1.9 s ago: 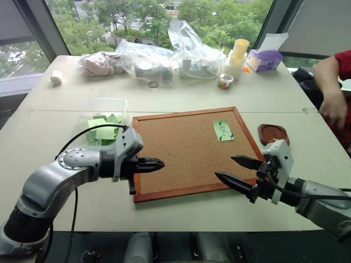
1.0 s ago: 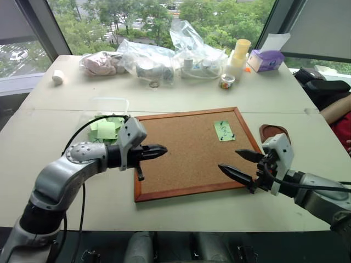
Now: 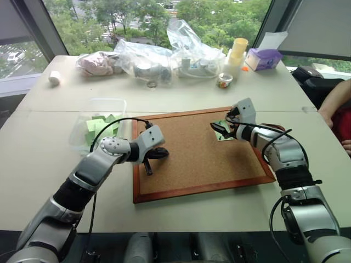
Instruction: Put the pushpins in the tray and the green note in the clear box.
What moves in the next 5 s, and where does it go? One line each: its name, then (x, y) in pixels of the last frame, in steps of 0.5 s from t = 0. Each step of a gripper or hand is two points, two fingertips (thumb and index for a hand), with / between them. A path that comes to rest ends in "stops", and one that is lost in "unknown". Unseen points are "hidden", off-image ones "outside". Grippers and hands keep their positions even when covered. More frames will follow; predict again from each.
green pushpin: (220, 123) hidden hidden (230, 111) hidden (266, 131) (266, 131) hidden hidden hidden (266, 131)
blue pushpin: hidden hidden hidden (232, 135) (230, 135) (230, 135) (230, 135) (231, 133) (233, 130) (235, 128) (267, 124)
right gripper: (210, 123)/(227, 116) (214, 122)/(223, 118) (219, 118)/(222, 117) (238, 114)/(240, 112) (271, 130)/(275, 128) (266, 129)/(279, 126) (269, 121)/(289, 126) (259, 122)/(275, 125) (246, 125)/(256, 125) (233, 127)/(236, 125) (266, 123)/(269, 122)
human hand on the left: (332, 127)/(328, 128) (342, 120)/(338, 123) (347, 121)/(345, 124) (338, 129)/(349, 134) (339, 126)/(347, 131) (347, 126)/(350, 132) stops

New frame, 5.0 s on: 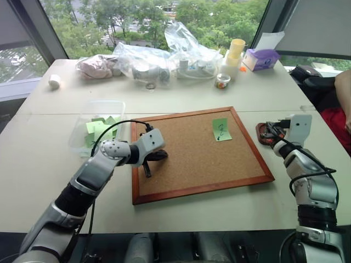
green paper note: (222, 129) (222, 129) (222, 129) (222, 129) (221, 130) (225, 110) (223, 109) (218, 106) (215, 107) (209, 116) (200, 131)
blue pushpin: (267, 124) hidden (274, 134) (274, 134) (274, 134) (274, 134) hidden hidden hidden hidden hidden
left gripper: (168, 156)/(166, 153) (168, 156)/(166, 153) (168, 156)/(167, 153) (168, 156)/(166, 153) (168, 157)/(166, 154) (168, 157)/(166, 154) (188, 118)/(176, 112) (215, 105)/(208, 101) (221, 107)/(217, 105) (215, 115)/(213, 113) (207, 130)/(205, 128)
right gripper: (266, 123)/(269, 122) (262, 130)/(275, 128) (223, 133)/(241, 126) (207, 142)/(225, 133) (214, 140)/(219, 136) (220, 120)/(222, 118) (219, 120)/(221, 118) (214, 119)/(217, 116) (212, 116)/(214, 115) (226, 110)/(229, 108) (257, 111)/(260, 109)
human hand on the left: (346, 127)/(350, 134) (346, 127)/(350, 134) (347, 127)/(350, 134) (346, 127)/(350, 135) (344, 128)/(350, 140) (343, 129)/(350, 142) (346, 131)/(350, 139) stops

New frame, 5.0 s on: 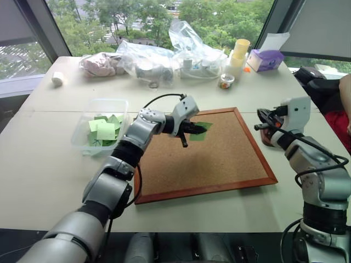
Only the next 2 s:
green paper note: (200, 131) (194, 127) (188, 122) (150, 102) (110, 118)
left gripper: (207, 130)/(205, 128) (201, 126)/(199, 124) (195, 121)/(194, 119) (154, 99)/(152, 98) (112, 114)/(103, 114)
right gripper: (257, 111)/(260, 109) (256, 110)/(266, 108) (254, 109)/(272, 108) (217, 117)/(236, 104) (196, 134)/(210, 117)
human hand on the left: (348, 130)/(350, 136) (347, 129)/(350, 137) (345, 128)/(350, 139) (339, 124)/(348, 138) (345, 128)/(350, 137)

